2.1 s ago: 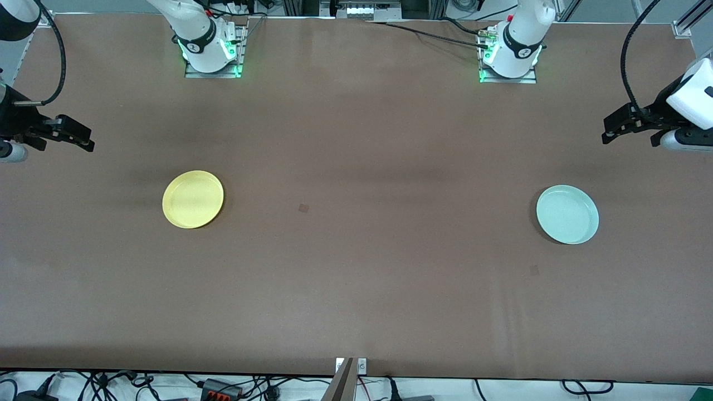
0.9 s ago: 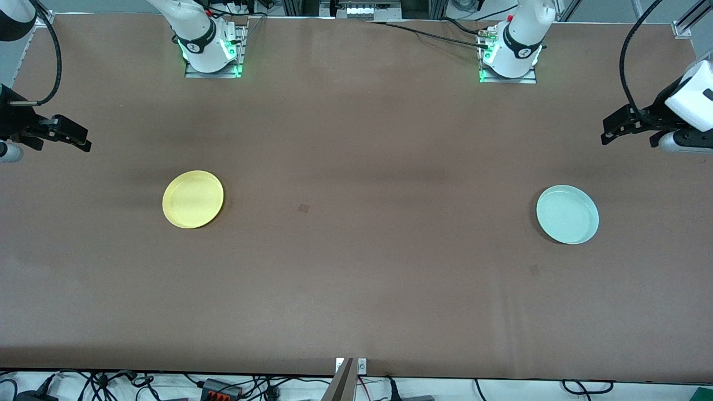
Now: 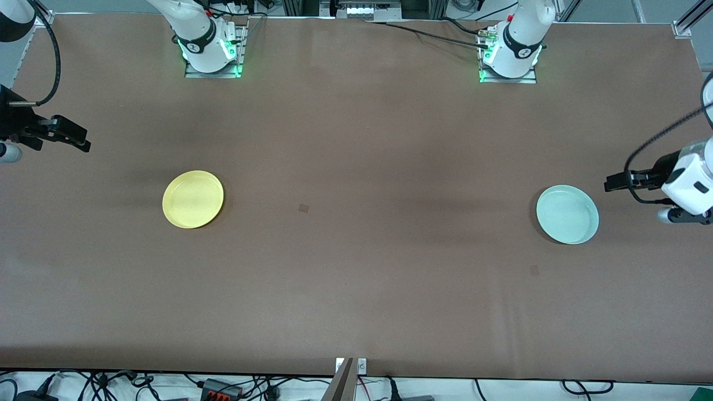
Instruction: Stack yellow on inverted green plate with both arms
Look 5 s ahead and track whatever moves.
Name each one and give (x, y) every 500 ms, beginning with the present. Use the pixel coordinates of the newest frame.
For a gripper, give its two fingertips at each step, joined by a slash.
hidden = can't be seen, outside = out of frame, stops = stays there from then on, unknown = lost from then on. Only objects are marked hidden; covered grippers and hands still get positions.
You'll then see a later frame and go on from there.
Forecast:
pale green plate: (567, 214) (567, 214) (567, 214) (567, 214) (567, 214) (565, 212) (572, 216) (578, 221) (565, 212) (519, 203) (483, 199)
robot's left gripper: (606, 188)/(646, 187) (613, 214)/(647, 218) (596, 213)/(625, 220) (591, 210)/(613, 216) (583, 212)/(600, 217) (590, 218)/(592, 218) (596, 222)/(597, 222) (623, 233)/(624, 234) (612, 220)/(613, 220) (556, 201)/(557, 201) (504, 183)/(505, 182)
robot's right gripper: (42, 146)/(86, 148) (43, 146)/(86, 148) (43, 146)/(86, 148) (43, 146)/(86, 148) (53, 152)/(96, 153) (77, 157)/(116, 158) (106, 182)/(140, 183) (120, 184)/(151, 185) (133, 190)/(162, 191) (148, 196)/(172, 198) (157, 194)/(171, 196)

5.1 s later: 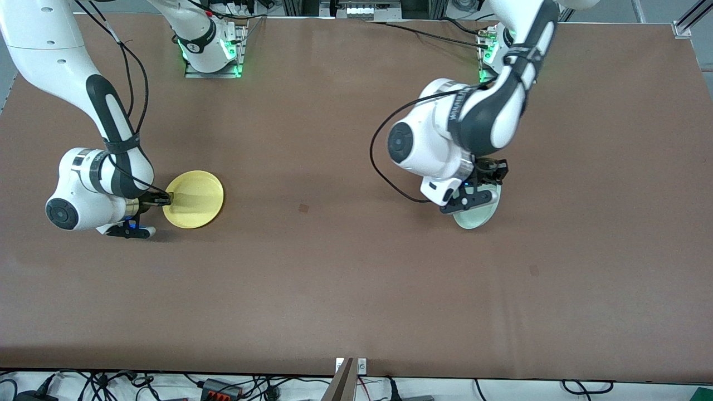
yellow plate: (193, 199) (193, 201) (188, 202) (182, 201) (184, 199) (182, 199) (182, 199) (177, 203) (193, 202) (240, 197) (298, 192)
pale green plate: (477, 198) (457, 193) (447, 191) (439, 189) (436, 187) (432, 189) (415, 192) (393, 198) (387, 199) stops
robot's left gripper: (499, 181)/(499, 181) (471, 174)/(472, 174) (466, 174)/(466, 174) (451, 170)/(452, 170) (449, 168)/(449, 167) (432, 178)/(443, 173) (381, 188)/(409, 179) (363, 194)/(394, 188) (415, 213)/(452, 212) (504, 214)/(543, 220) (553, 176)/(593, 180)
robot's right gripper: (159, 194)/(170, 195) (165, 196)/(166, 196) (154, 197)/(155, 197) (151, 197)/(152, 197) (149, 195)/(150, 195) (149, 195)/(150, 195) (149, 195)/(149, 195) (143, 198)/(144, 198) (151, 202)/(152, 202) (214, 193)/(215, 193) (292, 180)/(293, 180)

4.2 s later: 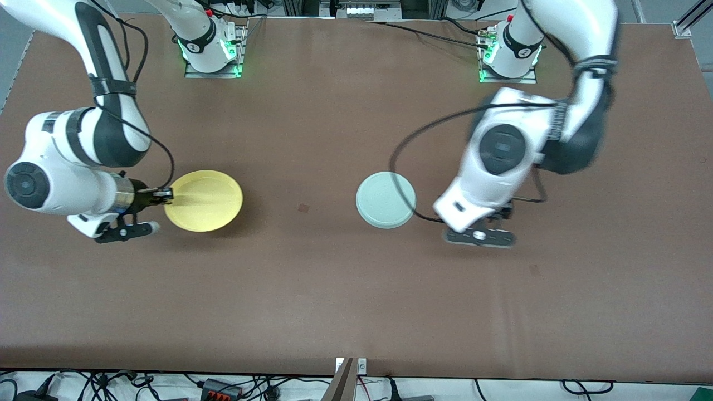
yellow plate: (203, 200) (261, 195) (318, 190) (374, 185) (379, 188) (383, 192) (387, 195) stops
robot's left gripper: (450, 216)/(489, 219) (526, 207)/(565, 211) (561, 169)/(603, 172) (583, 177)/(628, 179) (592, 149)/(637, 152) (585, 145)/(631, 149) stops
robot's right gripper: (169, 200)/(169, 200) (244, 186)/(245, 186) (310, 181)/(311, 181) (343, 178)/(344, 178) (351, 188)/(352, 189) (357, 185)/(358, 185) (357, 185)/(358, 186) (353, 186)/(363, 188) (336, 195)/(366, 196) (276, 203)/(312, 203) (182, 211)/(219, 214)

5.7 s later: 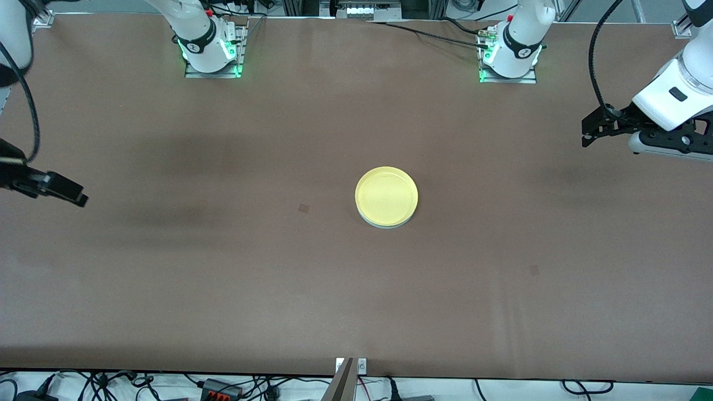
robot's right gripper: (41, 195)/(84, 203) (2, 170)/(47, 176) (18, 165)/(63, 168) (32, 148)/(77, 150) (37, 141)/(81, 143) stops

